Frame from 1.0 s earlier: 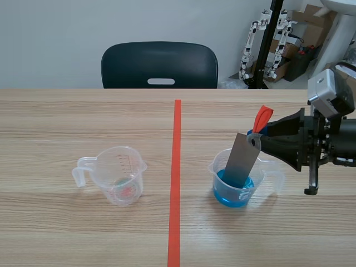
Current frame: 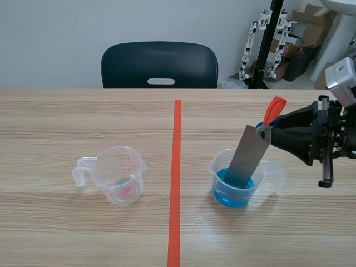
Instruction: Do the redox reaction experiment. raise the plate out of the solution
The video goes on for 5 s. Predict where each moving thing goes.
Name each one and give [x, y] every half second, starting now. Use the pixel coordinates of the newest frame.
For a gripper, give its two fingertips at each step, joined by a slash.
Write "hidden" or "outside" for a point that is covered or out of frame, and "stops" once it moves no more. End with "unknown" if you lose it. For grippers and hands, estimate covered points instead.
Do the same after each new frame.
metal plate with red tab: [247, 156] [259, 123] [260, 93] [261, 86] stops
robot's left gripper: outside [7, 215]/outside [79, 165]/[81, 168] [134, 131]/[134, 131] [172, 131]/[172, 131] [190, 137]/[190, 137] [198, 128]/[198, 128] stops
robot's right gripper: [264, 126]/[265, 125] [277, 86]/[277, 86] [280, 46]/[281, 45] [285, 32]/[285, 32] [285, 35]/[285, 34] [285, 31]/[285, 30] [285, 31]/[285, 30] [285, 31]/[285, 30] [285, 34]/[285, 33] stops

